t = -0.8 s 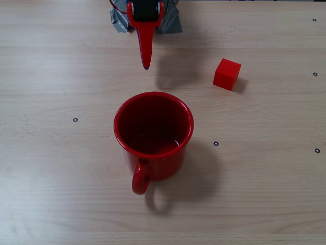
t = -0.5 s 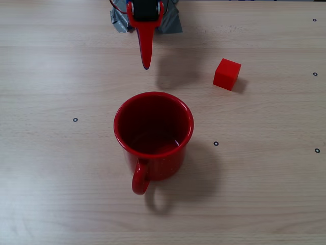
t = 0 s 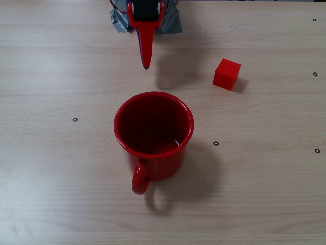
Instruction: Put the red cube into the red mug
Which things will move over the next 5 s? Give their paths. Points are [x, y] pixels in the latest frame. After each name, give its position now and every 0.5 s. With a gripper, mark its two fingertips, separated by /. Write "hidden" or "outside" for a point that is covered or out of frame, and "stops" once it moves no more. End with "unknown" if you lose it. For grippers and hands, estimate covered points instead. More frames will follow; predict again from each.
red and blue gripper: [146, 68]/[147, 69] [143, 55]/[144, 56] [148, 25]/[149, 27] [159, 1]/[161, 2] [193, 5]/[198, 5] [216, 18]/[221, 17] [223, 33]/[239, 37] [218, 47]/[253, 60] [217, 55]/[252, 68] [215, 62]/[252, 75] [214, 66]/[240, 78]

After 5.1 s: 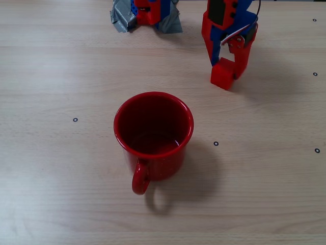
red cube: [225, 74] [224, 74] [226, 58] [200, 46] [171, 48] [159, 113] [155, 123] [155, 133] [155, 144] [155, 153] [155, 153]
red and blue gripper: [214, 66]/[236, 79] [214, 66]/[235, 79] [217, 49]/[237, 67] [194, 36]/[211, 55] [167, 38]/[181, 58] [156, 102]/[169, 126] [152, 110]/[165, 135] [150, 105]/[165, 134] [148, 101]/[165, 134] [147, 97]/[165, 133] outside

